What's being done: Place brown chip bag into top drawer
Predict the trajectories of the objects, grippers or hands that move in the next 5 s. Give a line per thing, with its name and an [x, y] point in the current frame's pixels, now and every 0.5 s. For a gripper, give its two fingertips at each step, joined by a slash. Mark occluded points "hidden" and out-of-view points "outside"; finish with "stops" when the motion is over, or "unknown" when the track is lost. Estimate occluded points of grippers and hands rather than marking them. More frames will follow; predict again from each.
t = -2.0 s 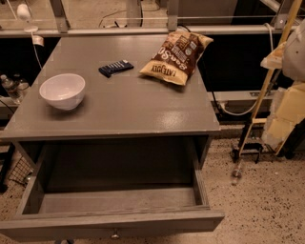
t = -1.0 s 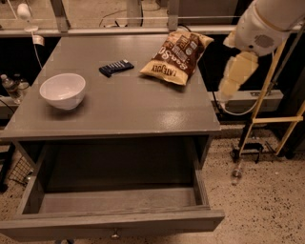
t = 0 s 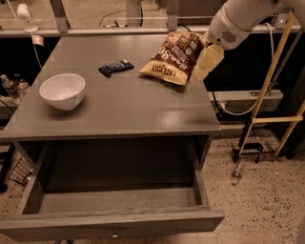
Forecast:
brown chip bag: [177, 57] [177, 57] [176, 56] [174, 54] [172, 51] [181, 53] [184, 53] [183, 61] [181, 83] [179, 104] [175, 111]
robot gripper with yellow fingers: [193, 82]/[195, 41] [173, 79]/[178, 43] [166, 76]/[172, 46] [165, 69]/[170, 49] [168, 60]/[170, 53] [181, 51]/[182, 47] [184, 49]/[185, 45] [186, 56]/[186, 52] [191, 78]/[190, 73] [196, 100]/[194, 93] [196, 109]/[193, 101]

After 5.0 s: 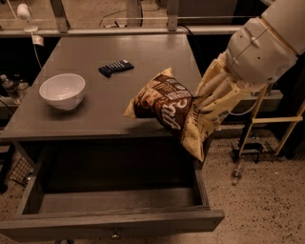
brown chip bag: [175, 111] [163, 126] [146, 150] [127, 177] [118, 184] [112, 180] [106, 173] [108, 170] [111, 171] [115, 173] [115, 173]
robot gripper with yellow fingers: [196, 109]/[193, 101] [183, 121]/[181, 113] [165, 143]/[161, 136] [143, 169]/[139, 164] [133, 177]/[129, 173] [128, 174]/[124, 169] [122, 166]/[118, 163] [124, 163]/[120, 159] [129, 165]/[124, 162] [133, 168]/[129, 165] [134, 170]/[130, 167]

